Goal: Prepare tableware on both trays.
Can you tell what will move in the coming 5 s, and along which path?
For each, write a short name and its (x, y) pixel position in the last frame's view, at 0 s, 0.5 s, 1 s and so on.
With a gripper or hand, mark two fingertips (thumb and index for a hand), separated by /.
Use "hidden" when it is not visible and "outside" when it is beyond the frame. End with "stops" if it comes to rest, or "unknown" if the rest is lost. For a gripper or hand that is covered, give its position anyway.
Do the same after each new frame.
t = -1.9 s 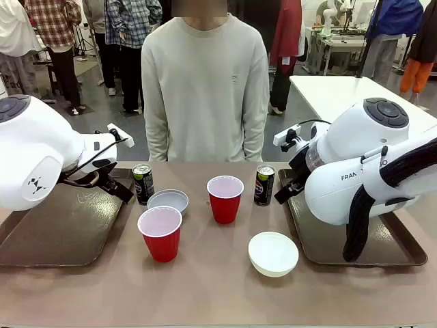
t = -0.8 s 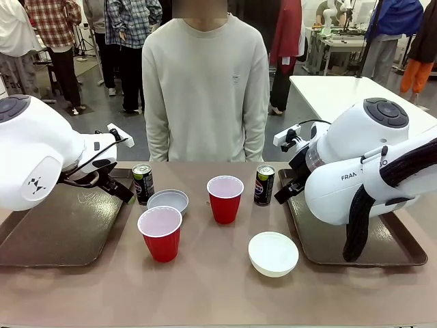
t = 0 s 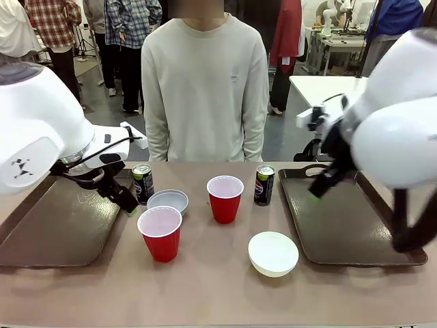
red plastic cup: (225, 198) (225, 198) (225, 198) (225, 198) (225, 198) (225, 198) (225, 198) (225, 198) (225, 198) (225, 183) (226, 144)
hand on the right: outside outside outside outside outside outside outside outside outside (209, 180)/(244, 183) (215, 144)/(238, 149)
robot's left gripper: (134, 211)/(110, 193) (128, 224)/(100, 206) (129, 228)/(102, 210) (104, 217)/(82, 211) (42, 207)/(27, 219) outside (23, 179)/(24, 201) (18, 179)/(18, 201) (18, 179)/(18, 201) (31, 171)/(14, 184) (95, 120)/(59, 123)
robot's right gripper: (334, 179)/(310, 197) (371, 196)/(348, 216) (361, 190)/(338, 210) (385, 205)/(368, 209) (421, 228)/(415, 211) outside outside outside outside outside outside

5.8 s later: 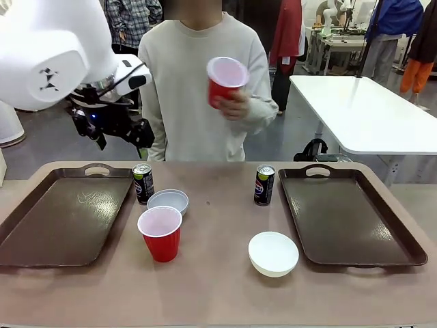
red plastic cup: (227, 82) (331, 160) (353, 180) stops
black Pepsi can: (143, 184) (143, 184) (143, 184) (143, 184) (143, 184) (143, 184) (143, 184) (143, 184) (164, 146) (189, 100) (188, 90)
pale gray bowl: (168, 205) (168, 205) (168, 205) (168, 205) (168, 205) (165, 202) (157, 195) (123, 188) (77, 188) (56, 192) (56, 191)
hand on the left: outside outside outside outside outside outside outside (156, 176)/(134, 186) (168, 141)/(162, 151) (184, 95)/(197, 103) (183, 83)/(197, 91)
hand on the right: (225, 85)/(229, 94) (317, 162)/(336, 162) (330, 156)/(346, 145) outside outside outside outside outside outside outside outside
robot's left gripper: (143, 156)/(106, 148) (153, 168)/(119, 162) (169, 187)/(137, 187) (171, 204)/(139, 203) (155, 212)/(142, 212) (156, 210)/(146, 210) (149, 207)/(147, 207) (110, 190)/(109, 191) (21, 200)/(19, 200) (20, 199)/(19, 199) (28, 196)/(26, 196)

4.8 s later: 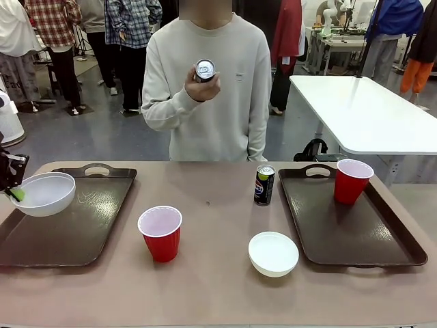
black Pepsi can: (204, 72) (164, 118) (106, 162) (78, 180) stops
pale gray bowl: (43, 194) (75, 186) (57, 201) (29, 218) (29, 219) (52, 223) (72, 225) (79, 230) stops
hand on the left: (193, 67)/(218, 74) (169, 106)/(164, 117) (116, 153)/(96, 164) (87, 167)/(63, 175) outside outside outside outside outside outside outside
robot's left gripper: (20, 199)/(18, 199) (60, 187)/(58, 187) (44, 200)/(42, 200) outside (2, 218)/outside (25, 223)/(23, 223) (51, 226)/(49, 226) (74, 224)/(40, 225) (43, 212)/(11, 211) (26, 213)/outside (32, 210)/outside

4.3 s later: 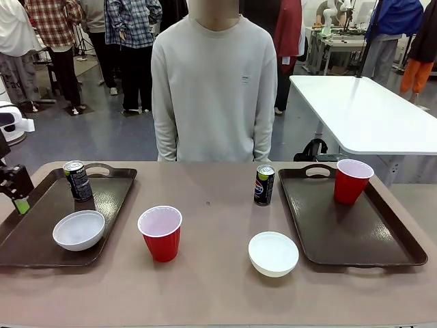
red plastic cup: (160, 232) (160, 232) (160, 232) (160, 232) (160, 232) (160, 232) (160, 232) (160, 233) (161, 214) (193, 115) (203, 60)
hand on the right: outside outside outside outside outside (210, 166)/(214, 178) (185, 192)/(201, 218) (161, 216)/(182, 246) (160, 203)/(171, 231) (216, 122)/(185, 137) (223, 65)/(186, 72)
robot's left gripper: (24, 212)/outside (29, 213)/outside (48, 170)/(22, 179) (53, 171)/(36, 190) outside outside stops
robot's right gripper: outside outside outside outside (398, 218)/(362, 220) (368, 198)/(333, 197) (335, 199)/(296, 203) (305, 220)/(269, 222) (303, 220)/(267, 222) (310, 226)/(276, 220) (304, 234)/(270, 231)

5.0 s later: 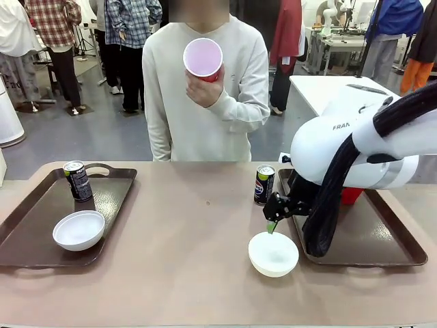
red plastic cup: (203, 60) (205, 65) (203, 81) (168, 117) (126, 158) (107, 175) stops
white bowl: (273, 254) (273, 254) (273, 254) (276, 251) (280, 247) (293, 232) (307, 216) (329, 207) (341, 201) (339, 203) (336, 212)
hand on the right: (223, 65)/(186, 72) (224, 69)/(188, 77) (220, 90)/(186, 94) (180, 121)/(156, 129) (131, 155)/(120, 168) (130, 164)/(126, 176) (196, 160)/(199, 167) outside outside outside outside
robot's right gripper: (304, 234)/(270, 231) (297, 251)/(292, 251) (298, 254)/(295, 254) (295, 254)/(294, 254) (298, 251)/(298, 251) (329, 222)/(328, 222) (331, 221)/(330, 221) (360, 204)/(359, 204) (368, 196)/(367, 196) (366, 197)/(366, 197) (357, 210)/(357, 211)

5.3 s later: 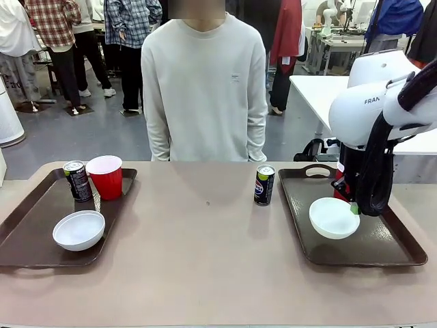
black Pepsi can: (264, 185) (264, 185) (264, 185) (264, 185) (246, 160) (231, 129) (242, 121) (306, 165) (313, 177) stops
white bowl: (335, 218) (331, 219) (325, 223) stops
hand on the right: outside (244, 162)/(258, 167) (255, 167)/(281, 174) (253, 179)/(276, 182) (239, 154)/(245, 163) (231, 125)/(220, 134) (244, 120)/(234, 123) (296, 166)/(318, 162) (302, 175)/(323, 170) (298, 159)/(307, 152) outside
robot's right gripper: (356, 213)/(356, 213) (351, 212)/(351, 212) (349, 221)/(340, 223) (360, 213)/(336, 218) (388, 206)/(358, 214) (405, 213)/(375, 214) (402, 214)/(373, 214) (415, 195)/(429, 173) outside outside outside

